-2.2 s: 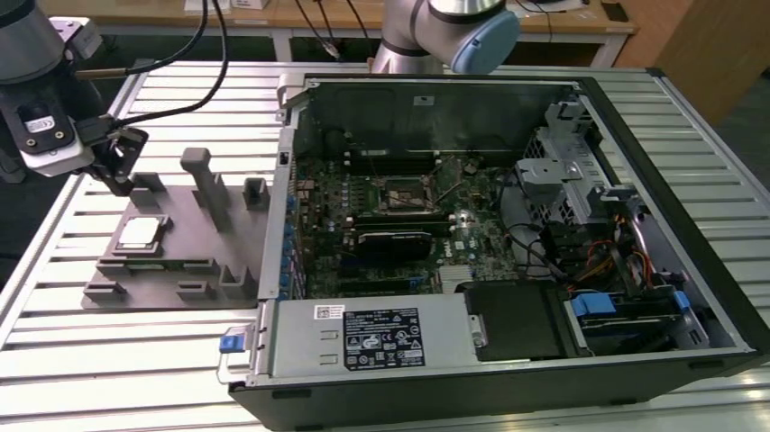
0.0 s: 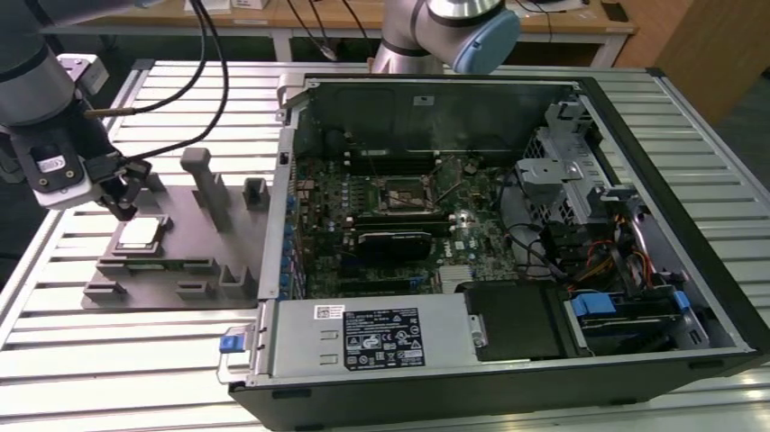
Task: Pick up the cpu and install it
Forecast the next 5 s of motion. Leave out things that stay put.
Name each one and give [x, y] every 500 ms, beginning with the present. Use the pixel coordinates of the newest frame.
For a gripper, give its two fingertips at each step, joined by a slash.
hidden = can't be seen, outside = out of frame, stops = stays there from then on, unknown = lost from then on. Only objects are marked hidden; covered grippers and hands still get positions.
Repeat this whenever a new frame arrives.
gripper: [136, 218]/[136, 218] [138, 222]/[137, 222] [140, 225]/[139, 225] [141, 228]/[141, 228] [143, 231]/[143, 231] [144, 232]/[144, 232] [144, 232]/[144, 232] [150, 232]/[138, 232] [157, 232]/[130, 231] stops

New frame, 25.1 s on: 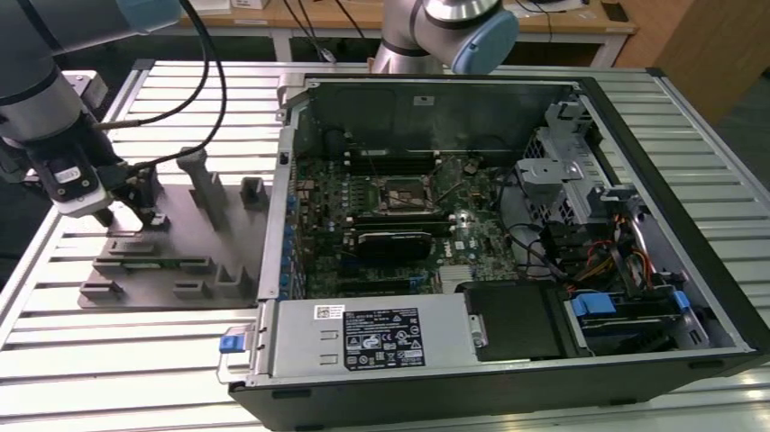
silver cpu chip: [125, 220] [121, 215] [118, 211] [113, 206] [108, 200] [105, 197] [102, 193] [100, 188] [97, 185] [94, 181] [91, 176]
gripper: [154, 222]/[120, 223] [151, 218]/[117, 219] [148, 214]/[113, 215] [145, 209]/[110, 210] [142, 205]/[106, 206] [139, 200]/[103, 201] [136, 197]/[99, 197] [134, 193]/[97, 194] [131, 190]/[94, 191] [129, 187]/[91, 187] [126, 183]/[88, 183]

